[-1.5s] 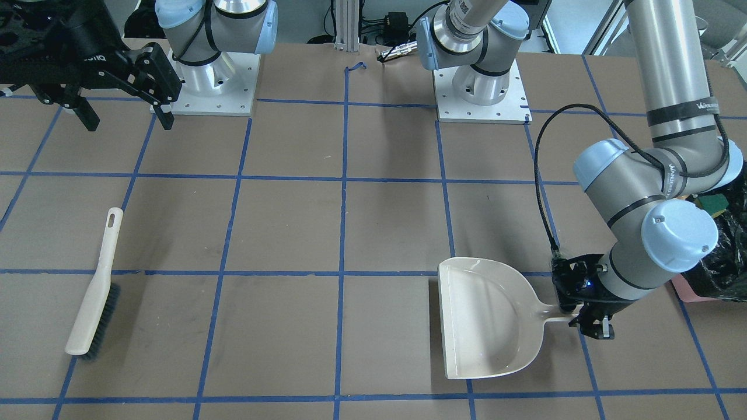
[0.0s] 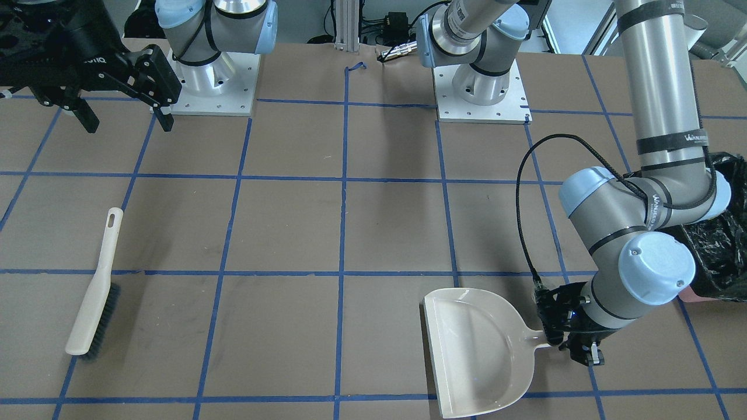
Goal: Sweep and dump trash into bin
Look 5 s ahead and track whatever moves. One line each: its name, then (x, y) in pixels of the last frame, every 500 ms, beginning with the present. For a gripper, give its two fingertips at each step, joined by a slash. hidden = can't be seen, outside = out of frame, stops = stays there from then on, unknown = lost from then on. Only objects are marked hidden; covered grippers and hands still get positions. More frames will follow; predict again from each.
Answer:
robot's left gripper: (562, 347)/(557, 331) (557, 347)/(552, 330) (552, 342)/(547, 326) (550, 347)/(543, 317) (561, 337)/(552, 298) (581, 288)/(561, 244) (587, 230)/(552, 192) (578, 209)/(533, 187) (560, 186)/(519, 171) (583, 187)/(521, 172) (577, 183)/(517, 174)

